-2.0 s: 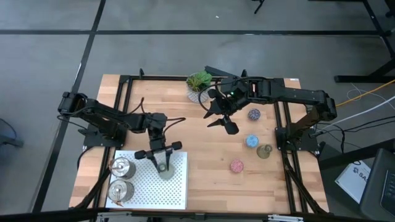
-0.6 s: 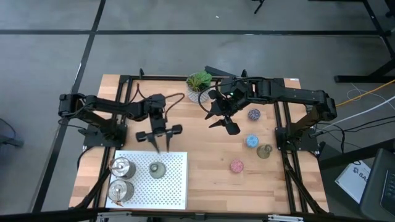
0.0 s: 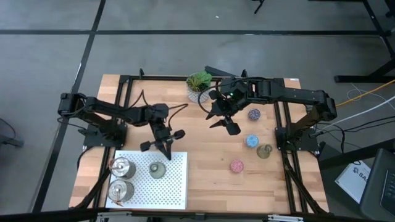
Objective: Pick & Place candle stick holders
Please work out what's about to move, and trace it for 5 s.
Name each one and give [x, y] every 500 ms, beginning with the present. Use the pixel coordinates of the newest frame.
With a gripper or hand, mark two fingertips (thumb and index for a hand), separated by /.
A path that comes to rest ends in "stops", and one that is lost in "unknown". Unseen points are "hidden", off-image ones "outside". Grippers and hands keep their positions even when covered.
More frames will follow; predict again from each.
green glass candlestick holder: [157, 170] [157, 170] [152, 175] stops
human hand: outside outside outside outside outside outside outside outside [257, 218]/[261, 212] [250, 212]/[255, 206] [245, 211]/[251, 206]
robot's left gripper: [170, 160]/[170, 160] [164, 171]/[164, 171] [161, 178]/[161, 178] [167, 173]/[167, 173] [167, 153]/[167, 153] [182, 112]/[182, 112] [182, 105]/[182, 107] [183, 111]/[183, 117] stops
robot's right gripper: [210, 127]/[207, 120] [210, 127]/[207, 120] [210, 127]/[207, 120] [210, 127]/[206, 120] [210, 127]/[207, 120] [211, 117]/[210, 109] [233, 99]/[235, 92] [230, 92]/[233, 84] [222, 85]/[230, 74] [220, 87]/[227, 77] [222, 84]/[227, 78]

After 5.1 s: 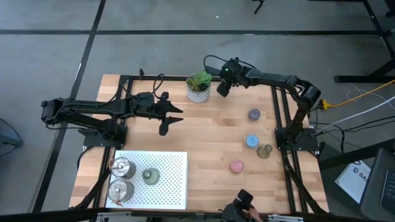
green glass candlestick holder: hidden [223, 88] [222, 96] [218, 109] [208, 113] [201, 120] [195, 126] [194, 128] [192, 130] [190, 136] [183, 155]
human hand: [244, 211]/[250, 207] [248, 220]/[252, 216] outside outside outside outside outside outside outside outside outside
robot's left gripper: [183, 112]/[183, 119] [183, 112]/[183, 119] [183, 112]/[183, 119] [184, 111]/[184, 118] [184, 113]/[184, 123] [191, 114]/[191, 125] [200, 118]/[199, 129] [201, 125]/[199, 134] [200, 126]/[199, 131] [197, 132]/[196, 137] [189, 154]/[185, 158]
robot's right gripper: [222, 84]/[226, 79] [223, 88]/[225, 86] [226, 95]/[226, 94] [222, 106]/[222, 105] [213, 113]/[213, 112] [204, 117]/[204, 115] [203, 125]/[202, 123] [201, 129]/[200, 128] [201, 130]/[200, 128] [202, 132]/[199, 124] [202, 131]/[199, 123]

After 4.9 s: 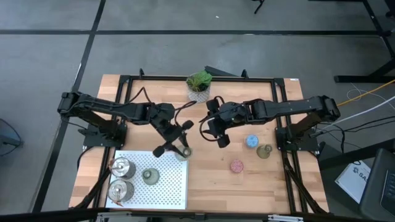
green glass candlestick holder: [184, 153] [177, 164] [175, 182] [176, 194] stops
robot's left gripper: [190, 152]/[186, 156] [182, 164]/[177, 168] [179, 186]/[173, 189] [179, 194]/[171, 197] [178, 194]/[170, 197] [179, 193]/[169, 197] [181, 192]/[170, 197] [182, 184]/[170, 191] [184, 118]/[182, 129] [161, 94]/[162, 103] [152, 92]/[154, 97]
robot's right gripper: [202, 131]/[199, 122] [204, 132]/[201, 124] [204, 131]/[202, 123] [204, 131]/[202, 123] [203, 131]/[201, 122] [203, 131]/[201, 122] [204, 131]/[202, 122] [205, 131]/[202, 123] [209, 140]/[206, 131] [210, 145]/[208, 137] [217, 173]/[216, 172]

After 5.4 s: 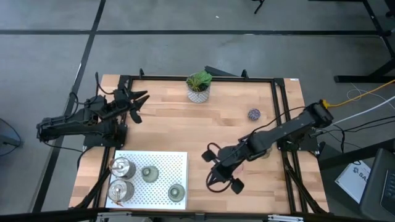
robot's left gripper: [148, 92]/[150, 95] [148, 92]/[150, 96] [148, 92]/[150, 96] [148, 92]/[150, 96] [148, 92]/[150, 96] [148, 92]/[150, 96] [152, 101]/[153, 105] [152, 117]/[151, 122] stops
robot's right gripper: [209, 185]/[209, 185] [190, 187]/[190, 187] [186, 190]/[186, 189] [185, 192]/[185, 192] [180, 192]/[180, 192] [177, 183]/[177, 183] [179, 188]/[179, 188] [177, 184]/[177, 184] [179, 180]/[179, 180] [185, 187]/[185, 187] [183, 199]/[183, 199]

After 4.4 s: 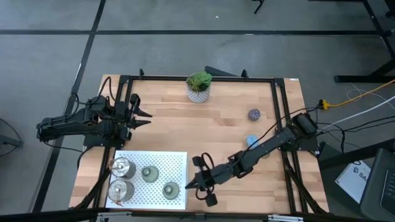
green glass candlestick holder: [171, 191] [171, 191] [171, 191] [170, 190] [166, 187] [164, 185] [162, 186] [160, 187] [159, 186] [156, 190] [153, 195]
robot's right gripper: [185, 187]/[185, 187] [184, 195]/[184, 195] [178, 196]/[178, 196] [178, 188]/[178, 188] [176, 194]/[176, 194] [170, 192]/[170, 192] [170, 182]/[170, 182] [163, 195]/[163, 195] [169, 189]/[169, 189] [162, 183]/[162, 183] [164, 185]/[164, 185]

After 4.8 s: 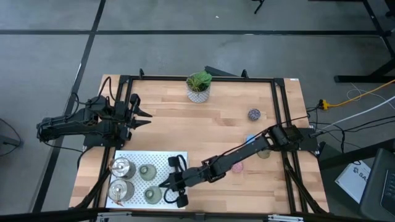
green glass candlestick holder: [153, 195] [153, 195] [153, 195] [148, 191] [147, 190] [147, 190] [146, 192] [146, 194] stops
robot's right gripper: [159, 186]/[159, 186] [167, 196]/[167, 196] [160, 197]/[160, 197] [152, 193]/[152, 193] [158, 186]/[158, 186] [152, 159]/[152, 159] [149, 162]/[149, 162] [149, 167]/[149, 167] [149, 169]/[149, 169] [151, 170]/[151, 170] [179, 166]/[179, 164]

